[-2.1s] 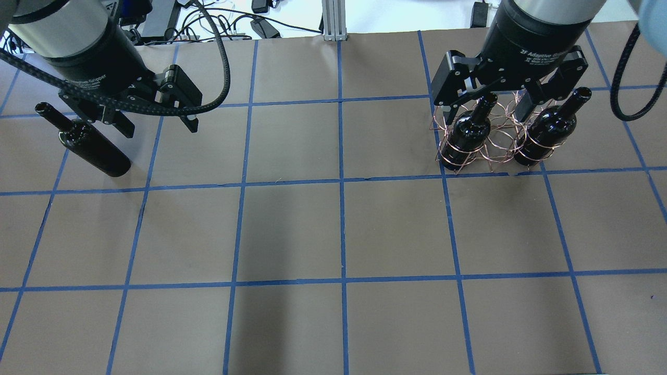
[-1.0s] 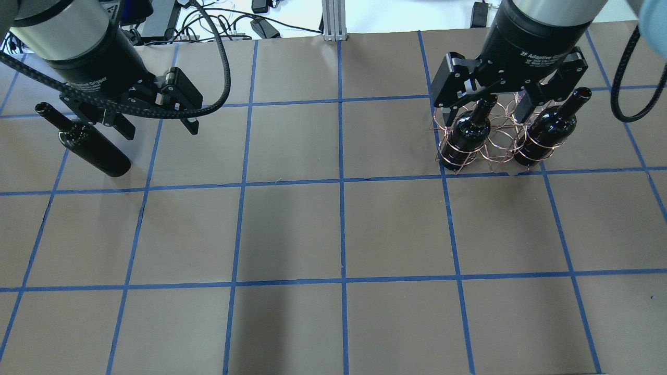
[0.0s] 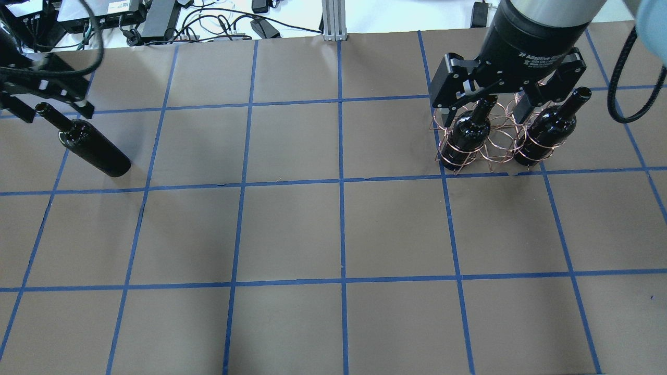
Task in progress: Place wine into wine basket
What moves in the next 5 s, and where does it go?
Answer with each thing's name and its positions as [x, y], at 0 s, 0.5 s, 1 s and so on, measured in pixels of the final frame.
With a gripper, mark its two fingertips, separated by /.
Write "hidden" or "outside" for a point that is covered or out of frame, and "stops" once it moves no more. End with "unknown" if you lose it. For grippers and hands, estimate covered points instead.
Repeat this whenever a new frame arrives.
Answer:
robot's left gripper: [20, 120]/[74, 116] outside/[47, 106] [15, 95]/[59, 95] [29, 101]/[68, 102] [40, 109]/[74, 110] [44, 111]/[76, 113] [46, 113]/[76, 114] [49, 116]/[73, 116] [50, 118]/[74, 118] [46, 122]/[71, 122] [55, 123]/[69, 122]

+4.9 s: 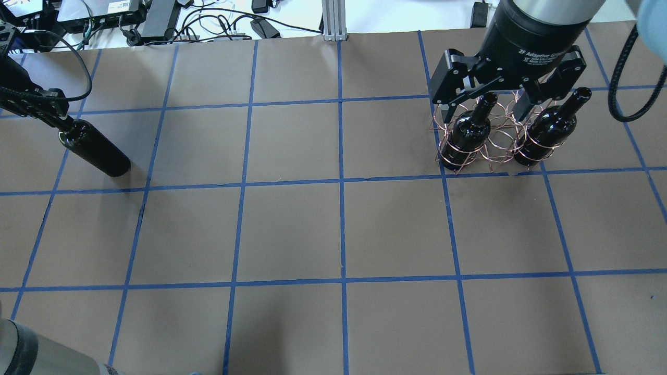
dark wine bottle: [91, 145] [88, 138] [121, 126] [196, 128] [250, 152] [280, 180] [280, 196] [281, 213] [282, 220] stops
robot's left gripper: [55, 123]/[68, 122] [52, 117]/[67, 117] [85, 101]/[100, 99] [166, 96]/[183, 93] [228, 127]/[245, 123] [266, 163]/[283, 160] [266, 189]/[283, 186] [264, 195]/[281, 193] [264, 199]/[281, 197] [259, 199]/[286, 196] [235, 167]/[287, 158]
robot's right gripper: [448, 117]/[515, 116] [447, 116]/[514, 116] [447, 115]/[514, 115] [448, 116]/[515, 115] [448, 116]/[515, 115] [449, 116]/[516, 115] [448, 116]/[515, 115] [449, 116]/[516, 115] [449, 117]/[516, 115] [448, 110]/[515, 108] [446, 104]/[510, 102]

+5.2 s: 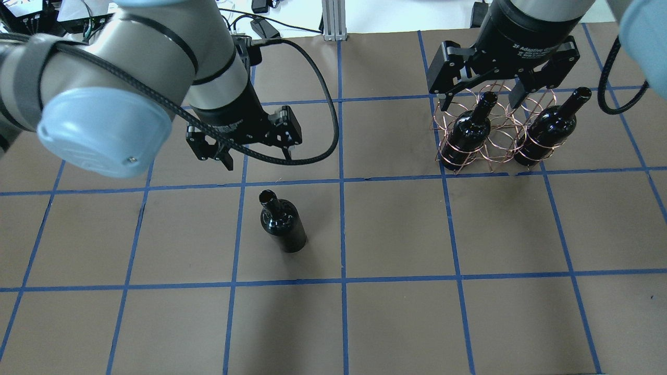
robot's left gripper: [222, 147]/[276, 138] [157, 108]/[215, 102] [130, 106]/[189, 106] [135, 109]/[194, 108] [145, 114]/[202, 111] [119, 114]/[179, 112] [82, 113]/[142, 112] [58, 116]/[118, 116] [60, 118]/[119, 117] [62, 118]/[121, 117] [75, 120]/[133, 117]
robot's right gripper: [443, 104]/[509, 103] [430, 106]/[495, 106] [352, 131]/[412, 135] [284, 157]/[340, 164] [272, 166]/[325, 176] [263, 170]/[313, 181] [254, 183]/[303, 193] [251, 197]/[293, 206] [259, 199]/[287, 205] [267, 198]/[284, 201] [270, 190]/[288, 193]

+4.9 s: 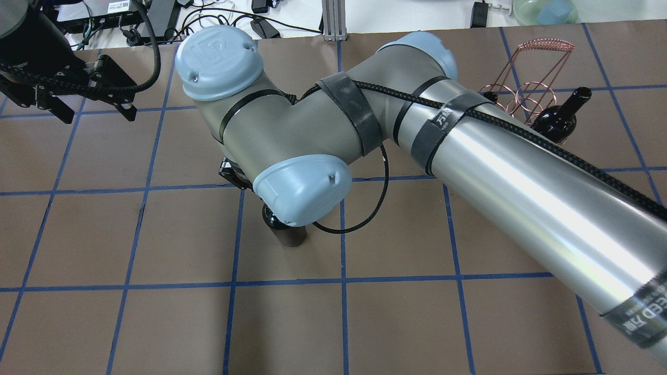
dark wine bottle: [283, 218] [296, 206] [400, 181] [489, 154] [533, 137] [538, 107] [534, 97] [528, 101] [523, 107] [518, 114] [512, 123]
robot's left gripper: [73, 119]/[131, 116] [90, 123]/[148, 118] [125, 131]/[184, 123] [134, 134]/[194, 126] [138, 134]/[197, 127] [139, 135]/[199, 127] [143, 135]/[202, 127] stops
robot's right gripper: [269, 194]/[285, 197] [292, 174]/[311, 176] [396, 152]/[418, 150] [500, 117]/[522, 113] [563, 82]/[586, 79] [566, 56]/[588, 55] [560, 52]/[580, 51] [554, 58]/[573, 57] [547, 64]/[565, 64] [538, 75]/[555, 74] [530, 83]/[546, 83]

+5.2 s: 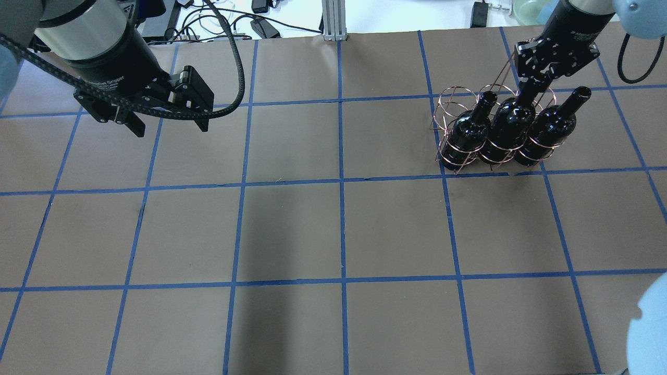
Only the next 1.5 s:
robot's right gripper: [527, 86]/[544, 86] [524, 85]/[545, 85] [530, 76]/[586, 75] [520, 128]/[585, 127]

